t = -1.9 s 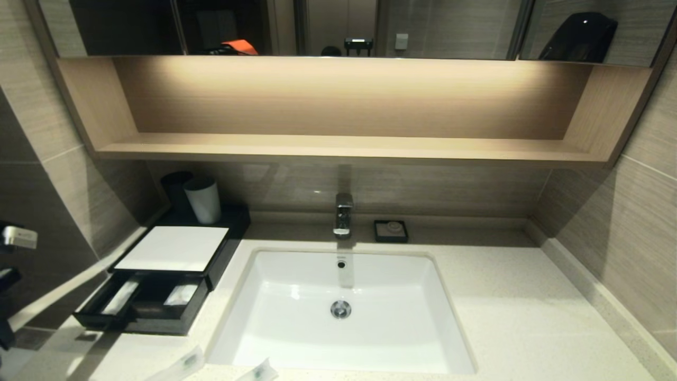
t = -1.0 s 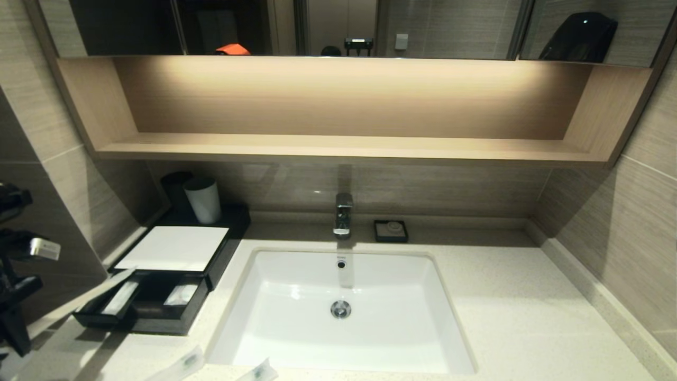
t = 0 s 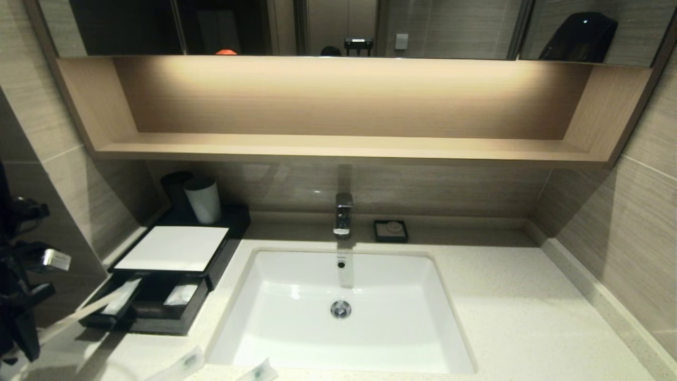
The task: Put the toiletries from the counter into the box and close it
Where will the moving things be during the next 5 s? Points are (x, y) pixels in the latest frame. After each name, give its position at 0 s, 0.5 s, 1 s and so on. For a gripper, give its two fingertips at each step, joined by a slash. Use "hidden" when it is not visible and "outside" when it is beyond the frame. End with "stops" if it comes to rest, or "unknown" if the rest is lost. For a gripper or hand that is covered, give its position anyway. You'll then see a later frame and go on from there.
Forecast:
slim white toiletry packet: (86, 311) (92, 306) (98, 306) (104, 307) (107, 305) (110, 303) (114, 302) (116, 301) (118, 300) stops
robot's left gripper: (12, 364)/(26, 362) (27, 356)/(40, 355) (41, 350)/(53, 349) (53, 343)/(65, 342) (61, 339)/(73, 338) (68, 333)/(79, 332) (76, 331)/(87, 330) (84, 328)/(94, 327) (89, 323)/(100, 322) (95, 322)/(105, 321) (100, 320)/(110, 320)

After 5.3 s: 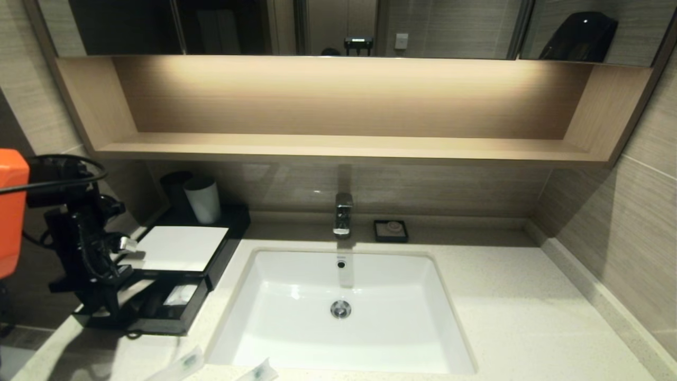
slim white toiletry packet: (123, 297) (124, 296) (124, 294) (124, 293) (125, 293) (126, 292) (126, 292) (131, 297) (136, 302) stops
robot's left gripper: (102, 319)/(112, 318) (105, 316)/(114, 316) (104, 313)/(114, 313) (107, 312)/(117, 311) (110, 310)/(119, 310) (111, 308)/(121, 308) (113, 306)/(123, 306) (108, 305)/(131, 304) (98, 301)/(140, 299) (86, 284)/(137, 282) (73, 299)/(101, 297)

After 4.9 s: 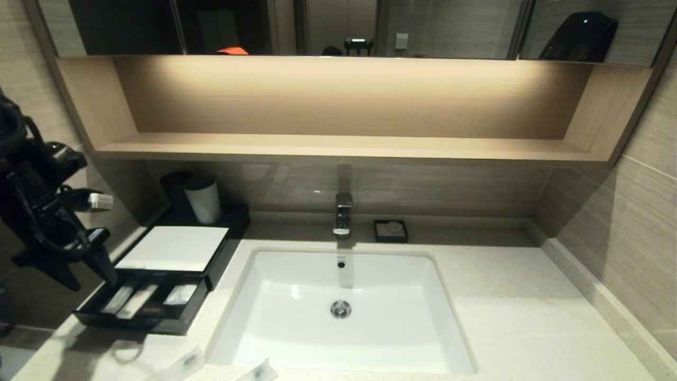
robot's left gripper: (78, 289)/(113, 286) (69, 337)/(71, 337) outside outside outside outside outside outside outside outside outside

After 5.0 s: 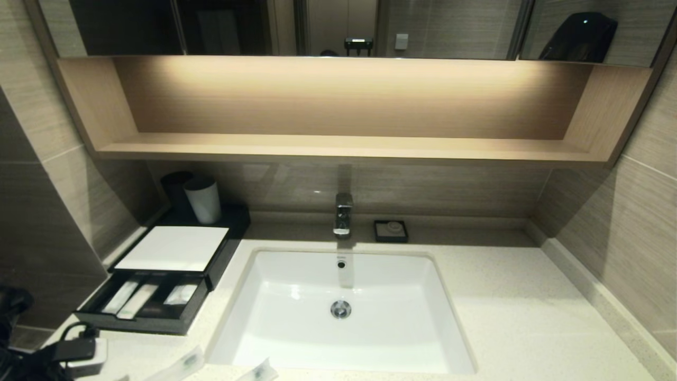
white packet with green label: (169, 373) (169, 373) (169, 373) (169, 373) (169, 373) (170, 373) (167, 372) (155, 369) (143, 367) (127, 358) (106, 337)
robot's left gripper: outside outside outside outside outside outside outside outside outside outside (24, 373)/(24, 374)

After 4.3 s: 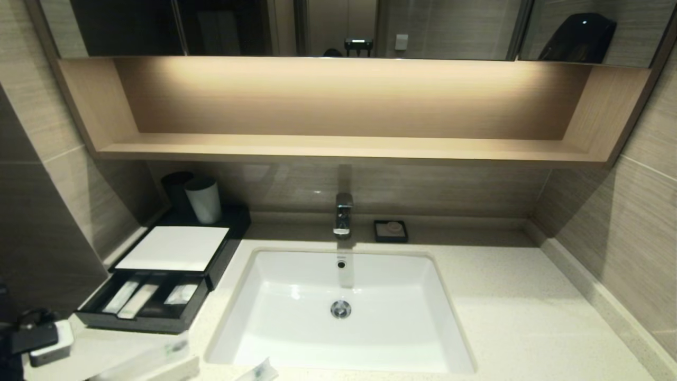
white packet with green label: (134, 365) (113, 344) (92, 323) (79, 308) (85, 308) (94, 313) (101, 315) (108, 311) (113, 307) (117, 306) (122, 304)
robot's left gripper: outside (28, 377)/(29, 378) (31, 358)/(32, 358) (33, 355)/(35, 355) (45, 348)/(47, 347) (53, 349)/(55, 349) (62, 351)/(64, 350) (72, 343)/(74, 343) (79, 336)/(80, 336) (88, 335)/(89, 335) (96, 329)/(97, 329)

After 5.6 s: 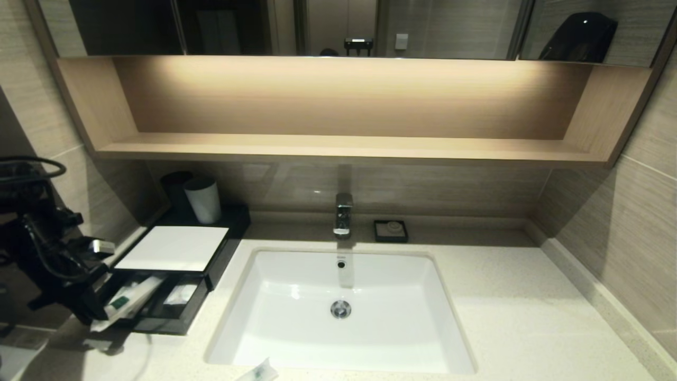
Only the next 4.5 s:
white packet with green label: (128, 302) (132, 300) (137, 299) (140, 298) stops
robot's left gripper: (103, 325)/(104, 325) (110, 318)/(111, 318) (119, 315)/(121, 315) (125, 314)/(126, 314) (131, 311)/(132, 311) (135, 306)/(136, 306) (137, 303)/(138, 303) (142, 299)/(144, 299) (146, 298)/(147, 297) (147, 296)/(148, 295)

